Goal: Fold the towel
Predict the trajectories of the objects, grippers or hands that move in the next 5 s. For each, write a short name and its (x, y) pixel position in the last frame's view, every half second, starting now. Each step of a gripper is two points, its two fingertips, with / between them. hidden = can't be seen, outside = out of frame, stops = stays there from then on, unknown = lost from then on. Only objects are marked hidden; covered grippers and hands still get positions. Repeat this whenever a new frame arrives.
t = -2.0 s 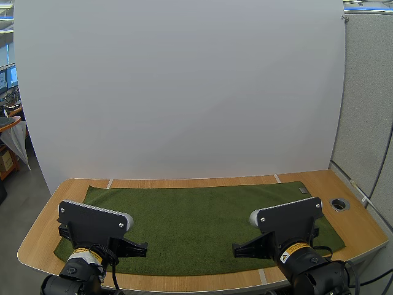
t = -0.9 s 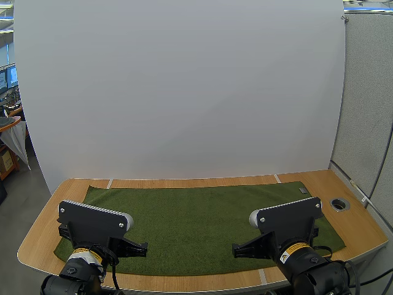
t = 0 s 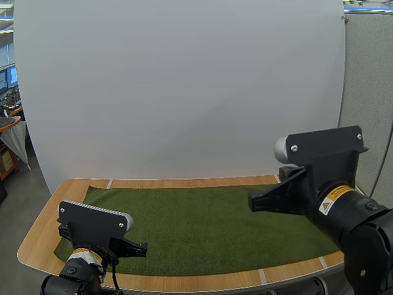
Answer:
robot's right gripper: (286, 172)/(286, 172) (335, 134)/(335, 134) (335, 107)/(335, 107) (318, 117)/(318, 117) (330, 132)/(330, 132) (327, 161)/(327, 161) (323, 168)/(323, 168) (309, 175)/(330, 173) (308, 171)/(329, 168) (311, 176)/(329, 176) (307, 180)/(323, 181)

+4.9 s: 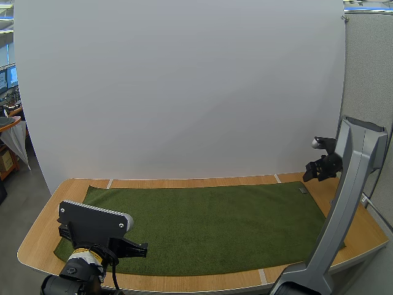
robot's right gripper: (309, 180)/(325, 180) (297, 180)/(313, 179) (296, 183)/(311, 182) (295, 184)/(310, 183) (292, 184)/(307, 184) (292, 184)/(307, 184) (294, 184)/(305, 184) (298, 182)/(308, 183) (299, 182)/(307, 183) (302, 182)/(304, 183) (302, 183)/(302, 183)

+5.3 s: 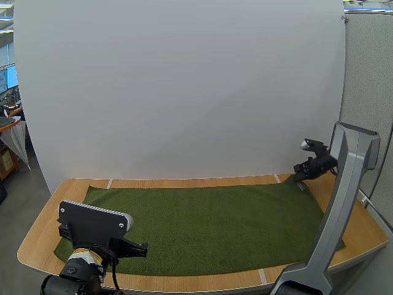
green towel: (200, 227) (200, 227) (194, 227) (182, 227) (167, 228) (159, 229) (154, 229) (150, 228) (143, 227) (139, 227) (137, 229)
robot's right gripper: (299, 180)/(299, 180) (297, 173)/(297, 173) (274, 164)/(274, 164) (231, 164)/(232, 164) (178, 167)/(178, 167) (157, 168)/(158, 168) (134, 176)/(134, 175) (122, 169)/(122, 169) (104, 169)/(104, 169) (98, 173)/(98, 173) (93, 178)/(94, 178)

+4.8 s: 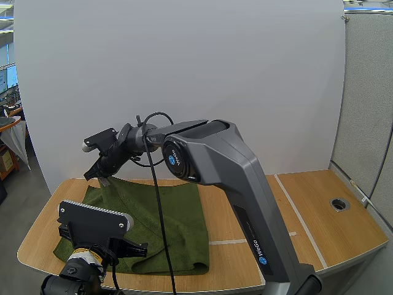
robot's left gripper: (113, 220)/(113, 220) (113, 220)/(113, 220) (113, 220)/(113, 220) (113, 220)/(113, 220) (113, 220)/(113, 220) (113, 220)/(113, 220) (113, 220)/(113, 220) (113, 220)/(113, 220) (113, 220)/(113, 220) (113, 216)/(113, 216) (94, 171)/(94, 171)
robot's right gripper: (95, 175)/(95, 175) (93, 184)/(93, 184) (95, 185)/(95, 185) (90, 183)/(91, 183) (85, 186)/(86, 186) (75, 189)/(91, 179) (76, 170)/(92, 161) (89, 151)/(90, 151) (133, 143)/(133, 143) (181, 151)/(181, 151) (195, 170)/(195, 170)

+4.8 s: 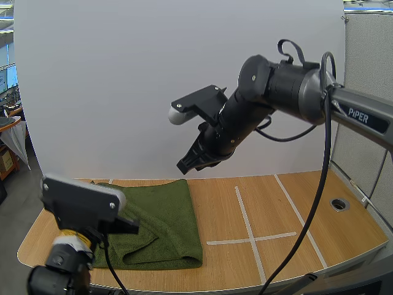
robot's left gripper: (107, 196)/(107, 196) (82, 174)/(82, 174) (99, 208)/(99, 208) (123, 217)/(123, 217) (125, 212)/(125, 212) (128, 213)/(128, 213) (136, 227)/(136, 227) (135, 224)/(138, 227) (133, 224)/(142, 232) (141, 230)/(155, 243) (143, 225)/(157, 239)
robot's right gripper: (196, 163)/(196, 163) (190, 183)/(190, 183) (183, 192)/(183, 192) (175, 177)/(175, 177) (177, 180)/(177, 180) (178, 189)/(178, 189) stops

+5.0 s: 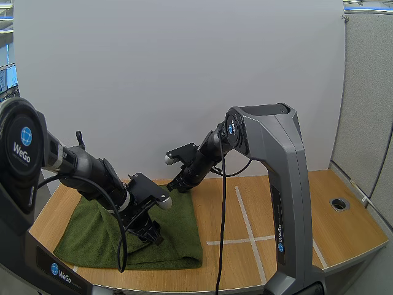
robot's left gripper: (143, 225)/(157, 239) (144, 230)/(157, 243) (144, 229)/(156, 240) (147, 231)/(153, 237) (148, 233)/(151, 236) (133, 220)/(133, 221) (97, 228)/(97, 228) (74, 234)/(74, 234) (62, 238)/(62, 238) (55, 227)/(55, 227) (52, 232)/(52, 232)

